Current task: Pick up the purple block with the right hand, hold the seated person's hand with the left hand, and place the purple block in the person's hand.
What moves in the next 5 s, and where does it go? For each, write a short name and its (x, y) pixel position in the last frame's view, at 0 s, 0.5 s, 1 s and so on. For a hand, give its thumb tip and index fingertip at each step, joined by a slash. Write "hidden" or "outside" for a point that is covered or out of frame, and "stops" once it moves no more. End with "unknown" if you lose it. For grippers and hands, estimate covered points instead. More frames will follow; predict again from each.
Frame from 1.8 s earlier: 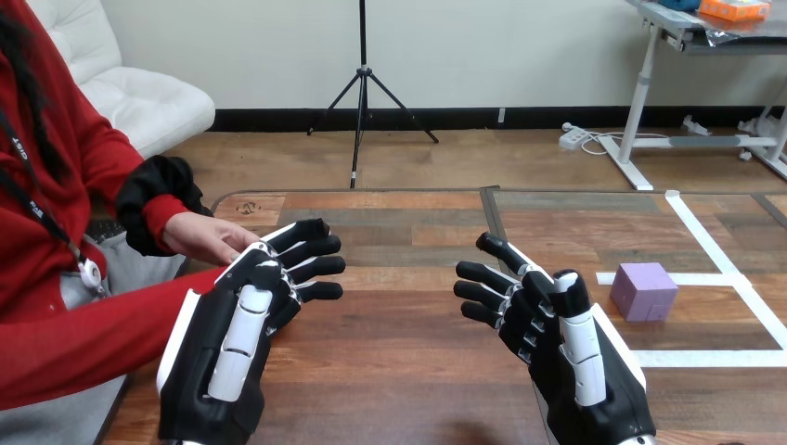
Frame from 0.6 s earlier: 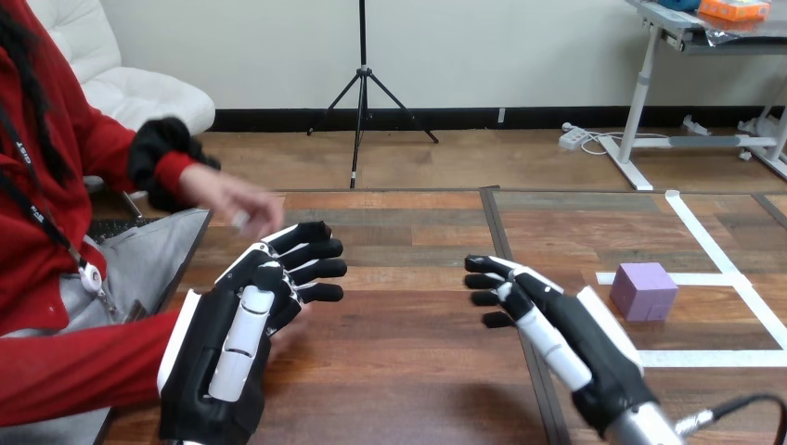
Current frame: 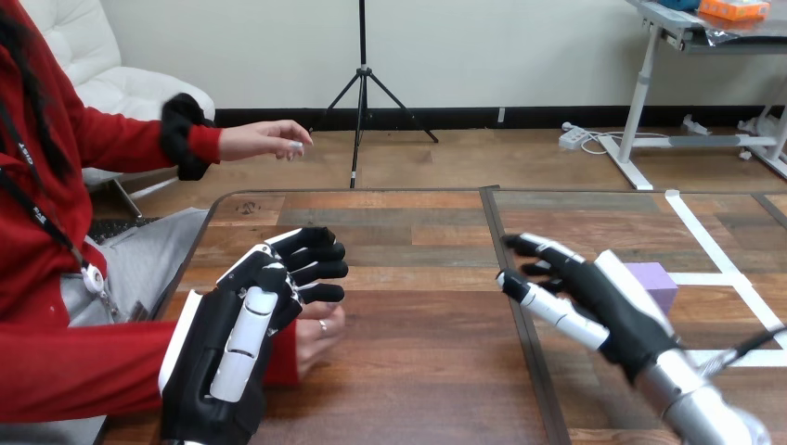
left robot hand: (272, 269)/(333, 235) (273, 270)/(335, 237) (276, 271)/(336, 239) (279, 272)/(336, 241) (280, 272)/(338, 243) (280, 273)/(342, 245) (278, 271)/(342, 247) (276, 270)/(342, 249) (273, 270)/(338, 250) stops
right robot hand: (500, 278)/(504, 240) (520, 266)/(545, 213) (534, 252)/(575, 191) (543, 247)/(587, 182) (547, 253)/(592, 192) (550, 263)/(597, 210) (557, 273)/(608, 227) (564, 283)/(619, 244) (561, 291)/(615, 254) (563, 303)/(610, 260) (574, 320)/(610, 263)
human hand on the left: (299, 149)/(311, 141) (276, 177)/(291, 173) (258, 190)/(275, 187) (254, 191)/(273, 188) (255, 191)/(273, 188) (255, 190)/(270, 188) (258, 189)/(275, 188) (260, 188)/(279, 188) stops
human hand on the right: (337, 305)/(343, 317) (358, 303)/(361, 317) (365, 303)/(365, 319) stops

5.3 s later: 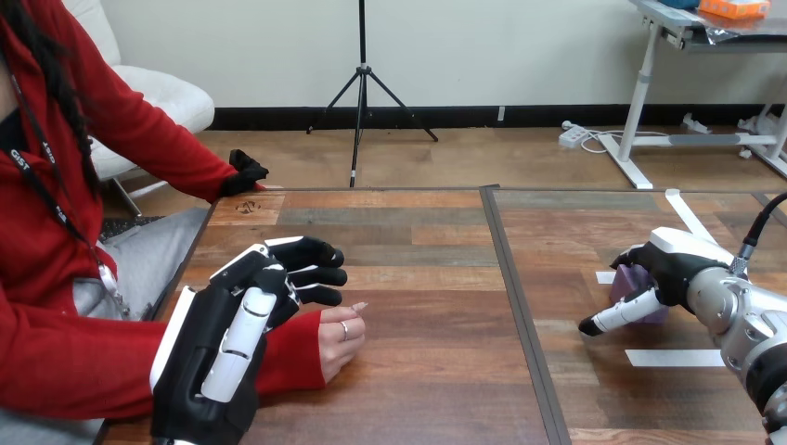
purple block: (639, 294) (638, 294) (637, 294) (635, 297) (633, 300) (631, 304) (630, 300) (628, 301) (627, 302) (623, 301) (619, 298)
left robot hand: (271, 270)/(334, 252) (271, 270)/(334, 253) (271, 270)/(334, 254) (270, 270)/(334, 255) (270, 270)/(334, 256) (269, 269)/(333, 257) (267, 266)/(332, 256) (289, 275)/(337, 258) (310, 285)/(341, 261) (339, 333)/(329, 261) (346, 364)/(315, 256)
right robot hand: (580, 327)/(611, 266) (583, 329)/(610, 267) (585, 332)/(610, 268) (599, 329)/(614, 269) (612, 325)/(619, 270) (626, 322)/(623, 270) (622, 320)/(625, 267) (622, 321)/(625, 268) (621, 323)/(625, 270) (616, 322)/(621, 268) (612, 319)/(618, 265)

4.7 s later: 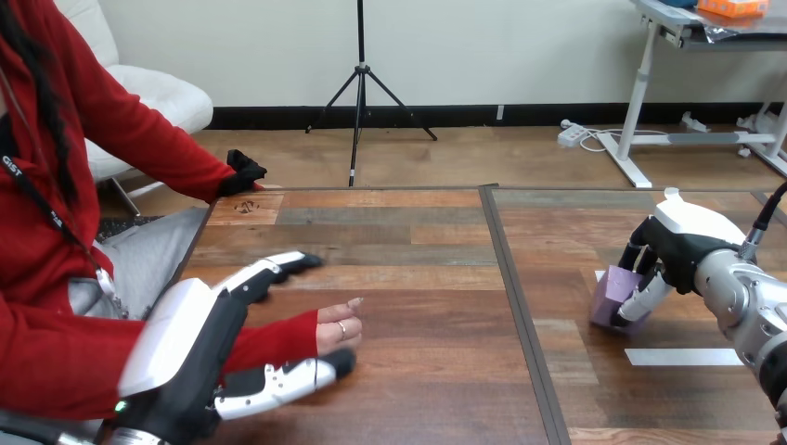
purple block: (621, 300) (618, 297) (615, 294) (615, 294) (614, 293) (611, 292) (609, 290) (608, 289) (606, 287) (604, 285) (600, 284)
left robot hand: (352, 356)/(322, 261) (342, 369)/(311, 253) (333, 382)/(300, 246) (323, 395)/(296, 263) (312, 405)/(296, 283) (302, 407)/(294, 295) (294, 400)/(292, 297) (287, 389)/(291, 295) (279, 377)/(290, 294) (280, 373)/(294, 299) (284, 371)/(296, 305)
right robot hand: (614, 321)/(620, 267) (611, 318)/(617, 264) (608, 315)/(614, 261) (607, 315)/(614, 261) (607, 314)/(613, 261) (604, 313)/(610, 259) (602, 311)/(608, 257) (600, 310)/(607, 256) (599, 309)/(606, 255) (596, 307)/(603, 253) (592, 306)/(599, 252)
human hand on the left: (261, 188)/(282, 188) (261, 188)/(282, 188) (262, 188)/(283, 187) (262, 188)/(283, 187) (262, 188)/(283, 187) (262, 188)/(283, 187) (272, 175)/(288, 178) (289, 154)/(298, 162) (306, 132)/(307, 147) (324, 152)/(323, 170) (338, 180)/(338, 200)
human hand on the right: (363, 300)/(360, 321) (364, 302)/(361, 323) (366, 304)/(363, 324) (372, 310)/(367, 328) (384, 319)/(375, 335) (394, 331)/(380, 346) (398, 337)/(382, 350) (399, 337)/(384, 350) stops

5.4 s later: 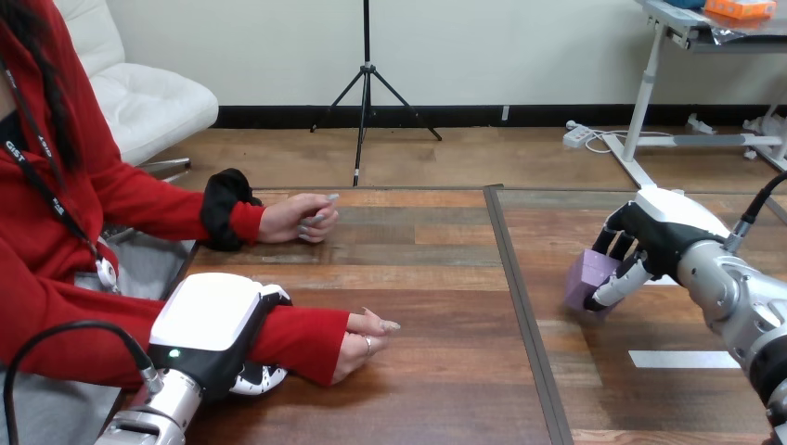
purple block: (595, 283) (587, 283) (582, 278) (577, 274) (551, 262) (519, 254) (494, 251) (475, 253) (460, 256) (447, 255) (431, 251)
left robot hand: (287, 371)/(291, 305) (288, 372)/(295, 305) (289, 371)/(296, 305) (290, 370)/(298, 306) (297, 369)/(296, 306) (301, 370)/(295, 308) (303, 365)/(295, 302) (307, 352)/(296, 286) (311, 339)/(299, 273) (316, 327)/(303, 260) (323, 322)/(310, 253)
right robot hand: (587, 304)/(594, 251) (579, 304)/(587, 251) (574, 300)/(583, 247) (569, 296)/(579, 243) (544, 285)/(553, 229) (513, 278)/(520, 220) (489, 276)/(493, 216) (471, 280)/(475, 218) (456, 283)/(460, 219) (443, 284)/(446, 218) (429, 279)/(429, 212)
human hand on the right: (398, 326)/(385, 343) (401, 328)/(387, 343) (401, 328)/(388, 343) (402, 328)/(389, 343) (407, 329)/(393, 345) (410, 329)/(398, 348) (411, 315)/(413, 345) (408, 279)/(440, 329) (410, 254)/(449, 329) (412, 233)/(460, 329) (419, 224)/(467, 332)

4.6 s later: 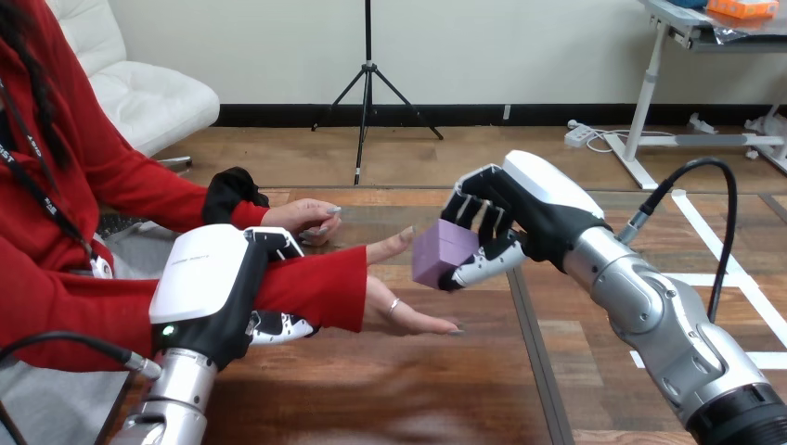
purple block: (445, 254) (428, 250) (418, 251) (416, 250) (414, 245) (413, 242) (416, 241) (417, 228) (418, 221) (420, 229) (415, 264)
left robot hand: (317, 326)/(304, 258) (325, 321)/(311, 252) (328, 315)/(314, 245) (331, 311)/(318, 241) (333, 306)/(322, 236) (333, 305)/(322, 235) (341, 310)/(330, 232) (371, 301)/(346, 216) (396, 296)/(362, 204) (409, 300)/(373, 203) (405, 313)/(371, 220)
right robot hand: (441, 283)/(444, 218) (425, 278)/(425, 210) (416, 279)/(414, 210) (413, 278)/(413, 207) (412, 274)/(411, 202) (409, 273)/(409, 199) (409, 270)/(409, 198) (404, 254)/(417, 183) (394, 241)/(421, 174) (382, 234)/(410, 182) (387, 227)/(384, 213)
human hand on the right: (413, 230)/(462, 329) (421, 222)/(469, 333) (419, 215)/(471, 322) (417, 213)/(470, 320) (414, 208)/(471, 318) (412, 207)/(470, 320) (416, 200)/(475, 318) (416, 189)/(478, 302) (415, 182)/(480, 296) (411, 189)/(479, 305) (407, 229)/(468, 315)

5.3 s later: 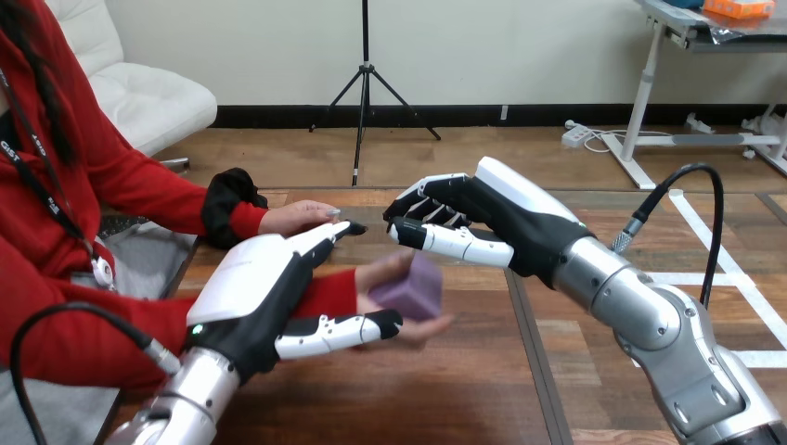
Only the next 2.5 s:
purple block: (407, 289) (378, 326) (349, 337) (341, 333) stops
left robot hand: (401, 322)/(365, 229) (396, 330)/(360, 232) (384, 328)/(348, 236) (355, 317)/(334, 242) (314, 300)/(331, 243) (265, 288)/(322, 247)
right robot hand: (390, 227)/(385, 216) (397, 241)/(387, 227) (409, 251)/(395, 234) (440, 261)/(412, 236) (491, 282)/(431, 238) (546, 295)/(461, 244)
human hand on the right: (412, 254)/(451, 318) (382, 294)/(421, 358) (347, 306)/(392, 365) (337, 298)/(389, 354) stops

